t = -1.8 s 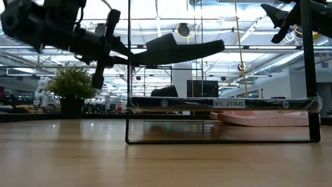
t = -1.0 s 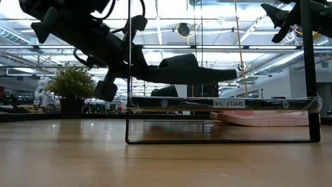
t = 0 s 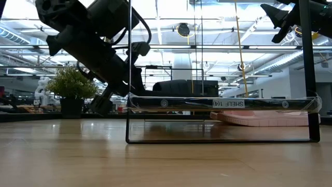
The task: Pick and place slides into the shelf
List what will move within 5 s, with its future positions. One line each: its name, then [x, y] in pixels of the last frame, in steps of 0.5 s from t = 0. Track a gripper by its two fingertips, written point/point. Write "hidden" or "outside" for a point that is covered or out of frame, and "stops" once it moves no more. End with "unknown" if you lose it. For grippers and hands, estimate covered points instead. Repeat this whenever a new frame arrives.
robot's left gripper: [144, 96]/[144, 95] [145, 96]/[145, 95] [148, 94]/[148, 93] [147, 100]/[148, 99] [143, 105]/[149, 98] [146, 105]/[151, 98] [146, 105]/[152, 98] [145, 106]/[151, 99] stops

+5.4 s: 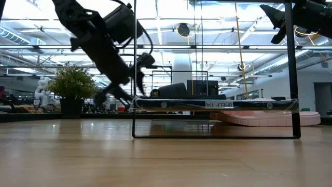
pink slide sandal: [269, 115] [269, 115] [269, 115] [269, 115] [269, 115] [269, 115] [269, 115] [270, 115] [270, 115] [274, 113] [277, 110]
robot's left gripper: [139, 103]/[146, 97] [124, 95]/[132, 90] [113, 88]/[121, 84] [110, 87]/[118, 83] stops
robot's right gripper: outside/[261, 6] outside/[260, 6] [251, 36]/[249, 44] [274, 53]/[273, 57] [272, 73]/[273, 76] [270, 75]/[272, 83] [266, 84]/[269, 93] [262, 89]/[266, 98] [262, 98]/[266, 104] [271, 108]/[271, 108] [291, 103]/[292, 103]

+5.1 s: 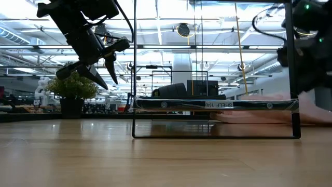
pink slide sandal: [278, 110] [281, 66] [260, 56] [253, 46] [221, 40] [208, 46] [211, 59] [215, 67] [214, 74] [209, 78] [206, 80]
black metal-framed shelf: [214, 74] [214, 74] [214, 74] [214, 74] [214, 74] [214, 74] [214, 74] [214, 74] [212, 74] [205, 75] [200, 76]
robot's right gripper: [294, 95]/[294, 95] [268, 52]/[268, 52] [248, 33]/[248, 34] [236, 19]/[236, 19] [208, 15]/[208, 15] [196, 15]/[196, 15] [197, 26]/[197, 26] [199, 36]/[199, 36] [194, 47]/[194, 47] [194, 58]/[194, 58] [192, 54]/[193, 56]

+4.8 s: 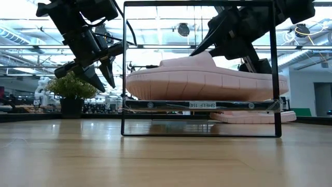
robot's left gripper: [106, 91]/[114, 88] [108, 90]/[116, 87] [110, 89]/[118, 86] [111, 89]/[120, 85] [111, 89]/[120, 85] [111, 89]/[120, 85] [111, 89]/[119, 85] [111, 89]/[119, 85] [112, 89]/[120, 85] [114, 88]/[122, 84] [116, 87]/[124, 84]
robot's right gripper: [194, 58]/[194, 58] [191, 51]/[194, 57] [192, 48]/[195, 55] [192, 48]/[195, 55] [188, 48]/[196, 62] [192, 52]/[200, 67] [206, 52]/[214, 65] [242, 48]/[249, 57] [251, 70]/[256, 73] [245, 87]/[250, 91] [244, 88]/[249, 92]

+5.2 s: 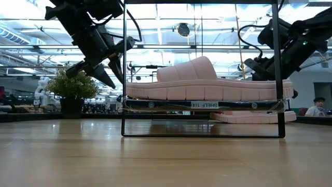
pink slide sandal: [253, 115] [253, 114] [277, 106] [254, 53] [216, 36] [200, 43] [193, 58] [195, 64] [191, 67] [184, 72] [184, 77]
robot's left gripper: [116, 87]/[124, 84] [116, 87]/[124, 84] [116, 88]/[124, 84] [114, 89]/[122, 85] [95, 94]/[103, 93] [92, 81]/[100, 80] [91, 75]/[98, 74] [91, 75]/[98, 73] [91, 75]/[98, 73] stops
robot's right gripper: [244, 90]/[249, 94] [239, 101]/[240, 102] [255, 95]/[255, 95] [241, 40]/[241, 40] [207, 9]/[207, 9] [185, 14]/[185, 14] [177, 35]/[177, 36] [178, 47]/[178, 47] [176, 50]/[176, 50] [168, 55]/[168, 55] [172, 62]/[172, 62]

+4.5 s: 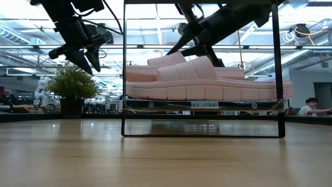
pink slide sandal: [184, 72] [184, 77] [184, 82] [184, 86] [185, 87] stops
robot's right gripper: [168, 55]/[168, 55] [172, 62]/[172, 62] [173, 69]/[173, 69] [170, 74]/[170, 74] [171, 75]/[171, 75] [172, 77]/[172, 77] [173, 78]/[173, 78] [172, 78]/[173, 79] [172, 78]/[173, 79] [170, 76]/[175, 83] [170, 71]/[177, 80]

